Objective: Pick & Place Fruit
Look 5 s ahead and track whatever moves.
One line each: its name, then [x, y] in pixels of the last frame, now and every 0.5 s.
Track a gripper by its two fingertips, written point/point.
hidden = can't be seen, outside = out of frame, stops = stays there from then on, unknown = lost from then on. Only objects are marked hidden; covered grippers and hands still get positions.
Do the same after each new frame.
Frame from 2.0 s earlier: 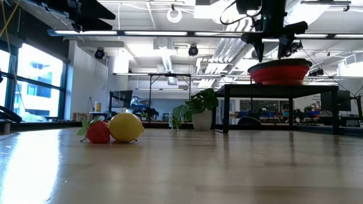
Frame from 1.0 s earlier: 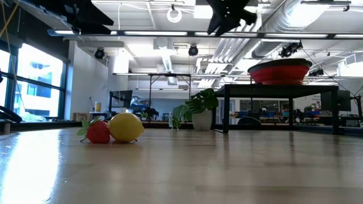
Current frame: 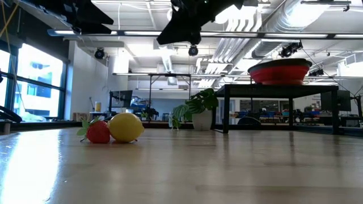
yellow lemon: [126, 127] [126, 127] [126, 127] [126, 127] [126, 127] [126, 127] [126, 127] [133, 127] [142, 127] [144, 127] [141, 127]
robot's left gripper: [112, 31]/[114, 23] [114, 41]/[116, 31] [116, 42]/[118, 32] [118, 50]/[119, 36] [113, 33]/[110, 20] [90, 10]/outside [90, 6]/outside stops
robot's right gripper: [159, 40]/[160, 41] [152, 37]/[153, 39] [149, 38]/[150, 39] [149, 30]/[149, 33] [149, 19]/[148, 22] [142, 13]/[141, 17] [124, 69]/[125, 71] [118, 123]/[119, 116] [139, 141]/[138, 133] [133, 136]/[133, 130] [133, 135]/[133, 131]

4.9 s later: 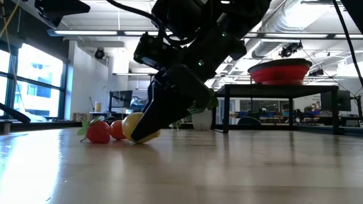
yellow lemon: [141, 127] [142, 117] [159, 67] [193, 24] [228, 21] [254, 39] [274, 51] [283, 60] hidden hidden hidden
robot's right gripper: [133, 135]/[133, 131] [132, 128]/[133, 124] [150, 69]/[151, 71] [185, 23]/[188, 31] [219, 21]/[227, 24] [249, 44]/[259, 43] [266, 55]/[277, 53] [279, 67]/[290, 64] [278, 71]/[290, 66] [277, 67]/[286, 63] [256, 52]/[260, 51]

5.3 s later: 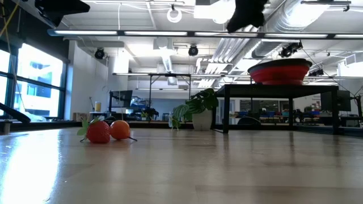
robot's right gripper: [228, 30]/[230, 33] outside [172, 19]/[173, 26] [143, 62]/[144, 68] [134, 97]/[137, 100] [127, 117]/[135, 119] [127, 126]/[136, 127] [127, 126]/[136, 127] [122, 140]/[131, 139] [129, 147]/[138, 144] [133, 147]/[137, 146]

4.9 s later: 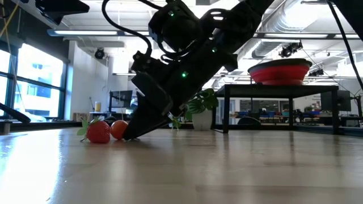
orange-red cherry with stem: [120, 130] [119, 130] [118, 130] [117, 130] [117, 130] [116, 129] [114, 129] [121, 118] [139, 90] [157, 61] [182, 40]
robot's right gripper: [133, 147]/[137, 146] [134, 147]/[138, 146] [128, 143]/[132, 143] [127, 142]/[131, 142] [126, 141]/[131, 141] [129, 141]/[129, 141] [127, 139]/[127, 139] [128, 122]/[128, 122] [144, 94]/[144, 94] [164, 67]/[164, 67] [190, 40]/[190, 40]

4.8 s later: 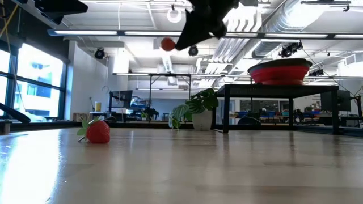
orange-red cherry with stem: [168, 44] [204, 34] [240, 53] hidden hidden hidden hidden hidden hidden hidden hidden
robot's left gripper: [87, 7]/outside [87, 7]/outside [87, 7]/outside [88, 7]/outside [88, 7]/outside [88, 7]/outside [88, 8]/outside [88, 8]/outside [85, 7]/outside [82, 17]/outside [81, 16]/outside
robot's right gripper: [177, 49]/[177, 49] [212, 36]/[212, 36] [247, 53]/[247, 53] [263, 61]/[263, 61] [277, 66]/[277, 66] [280, 69]/[282, 68] [273, 62]/[278, 59] [251, 44]/[253, 45] [223, 23]/[224, 25] [215, 27]/[215, 28] [207, 36]/[207, 36]

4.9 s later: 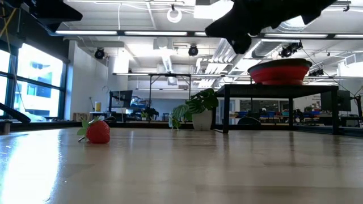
robot's left gripper: [82, 15]/outside [87, 34]/[82, 16] [98, 88]/[102, 78] [97, 100]/[105, 90] [98, 84]/[109, 75] [97, 114]/[111, 107] [89, 120]/[103, 114] [89, 121]/[103, 115] [89, 125]/[102, 120] [82, 135]/[96, 132] [83, 135]/[96, 131]
robot's right gripper: [205, 31]/[205, 31] [208, 35]/[208, 35] [207, 33]/[207, 33] [208, 35]/[208, 35] [209, 38]/[209, 38] [209, 43]/[209, 43] [210, 45]/[210, 45] stops

